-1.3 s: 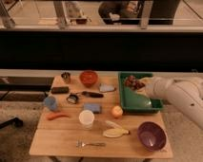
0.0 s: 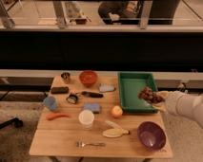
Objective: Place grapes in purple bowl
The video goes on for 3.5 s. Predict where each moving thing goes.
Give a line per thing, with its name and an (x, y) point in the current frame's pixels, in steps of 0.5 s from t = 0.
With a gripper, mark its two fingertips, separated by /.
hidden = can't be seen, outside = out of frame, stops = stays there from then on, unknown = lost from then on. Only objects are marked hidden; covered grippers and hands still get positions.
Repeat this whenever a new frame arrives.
bunch of dark red grapes: (150, 96) (156, 104) (160, 113) (163, 119) (164, 123) stops
robot's right gripper: (156, 97)/(157, 95) (163, 105)/(163, 102) (166, 114)/(167, 109) (171, 122)/(172, 119) (171, 124)/(172, 121) (171, 125)/(171, 122) (170, 129)/(170, 117) (170, 137)/(171, 107)

